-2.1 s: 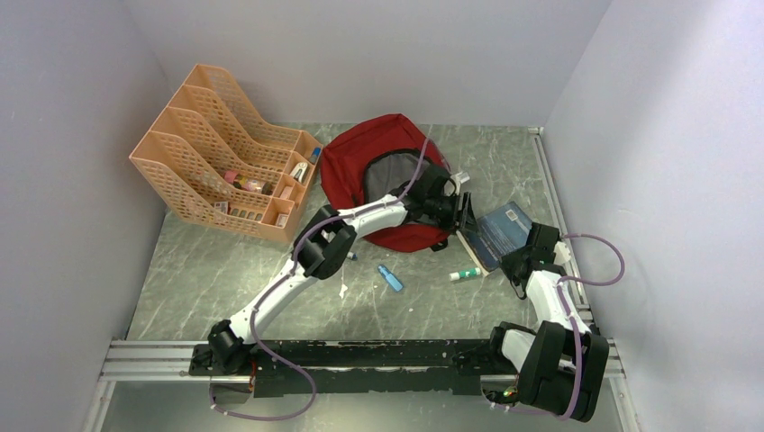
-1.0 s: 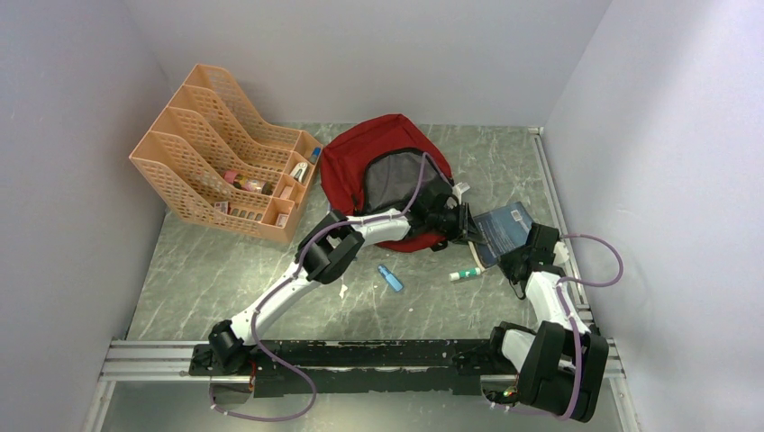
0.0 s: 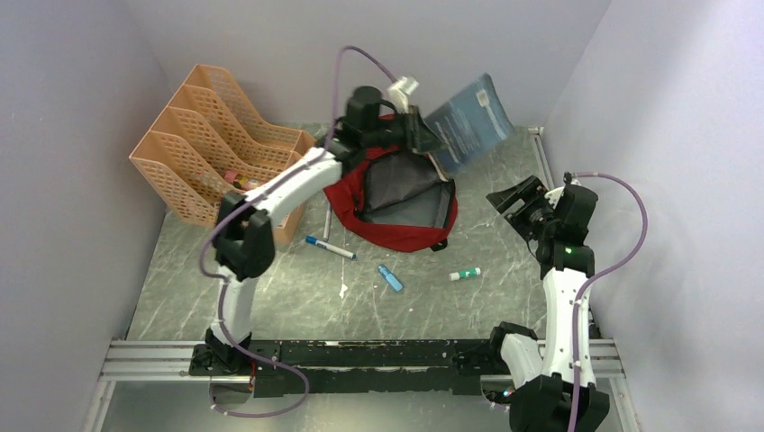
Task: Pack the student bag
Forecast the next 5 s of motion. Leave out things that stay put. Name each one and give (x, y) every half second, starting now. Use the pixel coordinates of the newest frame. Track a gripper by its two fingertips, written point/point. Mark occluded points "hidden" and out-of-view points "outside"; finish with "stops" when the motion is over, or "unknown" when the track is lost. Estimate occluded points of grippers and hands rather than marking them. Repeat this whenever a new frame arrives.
blue book: (466, 125) (389, 140) (394, 180) (404, 194) (405, 201) (406, 203) (405, 203) (405, 203) (421, 197) (468, 180) (484, 202)
robot's left gripper: (443, 146)/(445, 147) (367, 164)/(369, 166) (362, 189)/(363, 192) (373, 205)/(374, 208) (373, 206)/(374, 210) (375, 202)/(374, 206) (374, 202)/(374, 205) (372, 198)/(371, 201) (375, 180)/(376, 195) (371, 153)/(392, 173) (406, 181)/(420, 206)
robot's right gripper: (489, 195)/(506, 214) (456, 154)/(477, 157) (425, 165)/(436, 149) (412, 184)/(415, 167) (416, 199)/(417, 188) (416, 209)/(417, 195) (416, 213)/(417, 197) (417, 206)/(418, 197) (414, 203)/(415, 201) (467, 179)/(472, 181) (485, 203)/(490, 205)

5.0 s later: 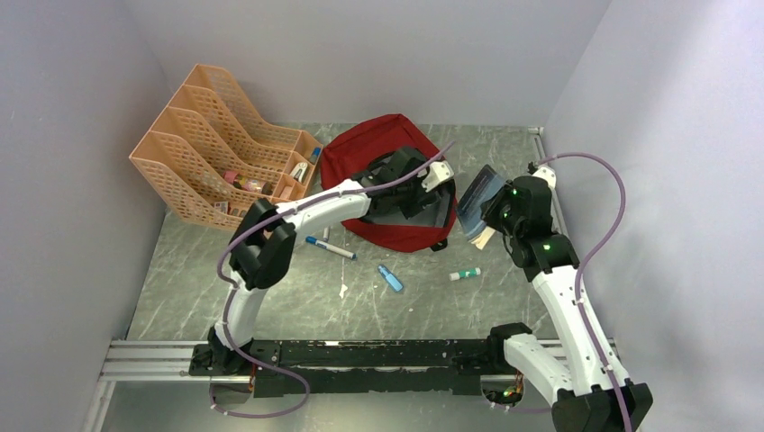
blue book: (485, 204) (475, 205) (467, 206) (462, 206) (446, 202) (429, 195) (416, 186) (403, 178) (393, 173) (389, 171) (387, 171)
robot's left gripper: (405, 182)/(418, 206) (400, 189)/(411, 211) (393, 185)/(396, 190) (396, 182)/(396, 182) (400, 166)/(400, 166) (401, 166)/(401, 166) (402, 166)/(402, 166) (403, 166)/(404, 166) (406, 169)/(406, 169) (402, 171)/(402, 171) (404, 176)/(404, 176)
robot's right gripper: (485, 204)/(490, 207) (478, 207)/(483, 209) (471, 206)/(475, 208) (466, 205)/(470, 208) (454, 202)/(456, 207) (437, 192)/(438, 196) (419, 177)/(420, 181) (397, 172)/(398, 175) (385, 161)/(386, 164) (380, 158)/(382, 162) (381, 153)/(390, 169)

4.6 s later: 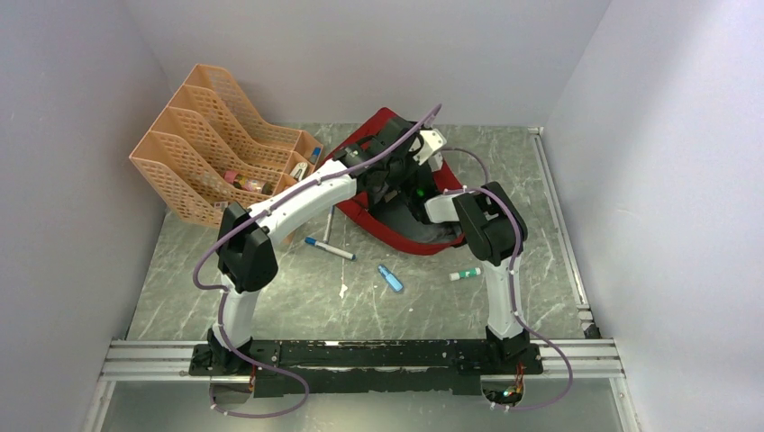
robot's left gripper: (403, 173)/(403, 173) (404, 176)/(404, 177) (403, 176)/(403, 177) (405, 180)/(414, 192) (388, 163)/(404, 176) (363, 164)/(389, 177) (384, 166)/(407, 186) (392, 181)/(400, 190) (386, 175)/(386, 175) stops
robot's right gripper: (380, 158)/(384, 165) (384, 155)/(393, 172) (403, 170)/(415, 188) (438, 185)/(452, 204) (455, 205)/(473, 221) (450, 198)/(470, 214) (451, 214)/(470, 231) (454, 218)/(473, 236) (450, 227)/(467, 245) (439, 219)/(454, 238) (440, 222)/(444, 228)

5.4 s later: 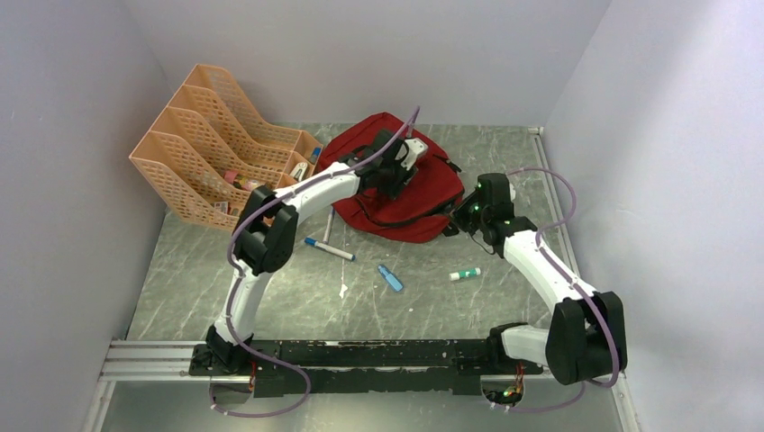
robot's left gripper: (391, 182)/(403, 193) (406, 183)/(419, 194) (406, 202)/(419, 212) (405, 204)/(417, 214) (408, 209)/(420, 220) (411, 218)/(422, 228) (413, 232)/(423, 242) (402, 191)/(417, 202) (329, 175)/(348, 177) (303, 178)/(323, 176) (302, 176)/(321, 175)
robot's right gripper: (447, 212)/(447, 213) (448, 224)/(449, 224) (450, 236)/(450, 236) (443, 238)/(443, 238) (441, 232)/(441, 232) (442, 235)/(442, 235) (442, 236)/(442, 236) (444, 227)/(451, 232) (450, 201)/(465, 208) (364, 186)/(377, 184) (342, 200)/(350, 196)

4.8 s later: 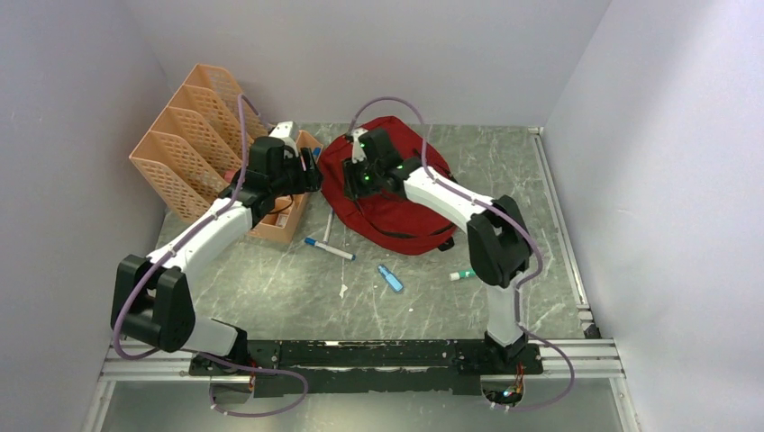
robot's left gripper: (302, 177)/(322, 176) (301, 176)/(321, 175) (301, 177)/(320, 176) (301, 177)/(320, 176) (302, 176)/(321, 175) (319, 188)/(339, 186) (334, 197)/(351, 192) (345, 196)/(358, 191) (354, 189)/(355, 189) (352, 182)/(352, 182) (348, 177)/(348, 177)
robot's right gripper: (344, 194)/(353, 191) (345, 202)/(353, 198) (351, 204)/(357, 201) (354, 205)/(356, 205) (358, 208)/(358, 208) (361, 214)/(361, 214) (362, 210)/(362, 210) (358, 210)/(358, 210) (360, 214)/(360, 214) (367, 219)/(367, 219) (380, 228)/(380, 228)

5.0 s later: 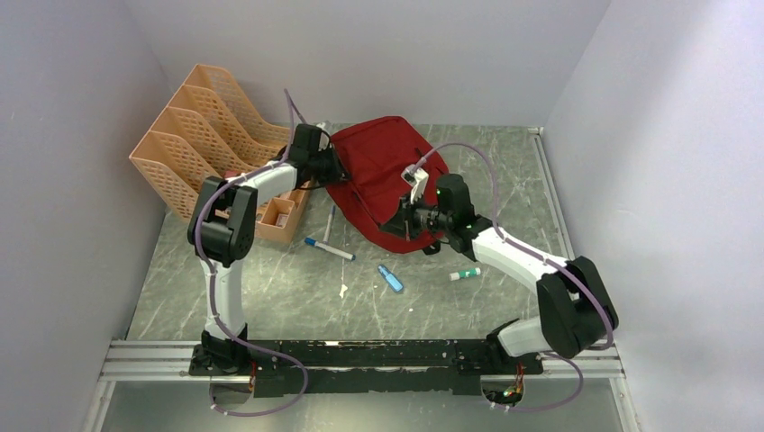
robot's left gripper: (348, 177)/(348, 177) (336, 173)/(349, 169) (335, 175)/(352, 171) (336, 189)/(352, 185) (335, 191)/(352, 186) (335, 191)/(352, 186) (335, 191)/(352, 186) (334, 202)/(351, 195) (352, 217)/(369, 209) (351, 221)/(367, 213) (355, 225)/(366, 219)
robot's right gripper: (380, 228)/(380, 228) (391, 231)/(391, 231) (388, 223)/(397, 221) (374, 216)/(391, 215) (369, 220)/(385, 219) (367, 223)/(378, 222) (370, 220)/(371, 220) stops

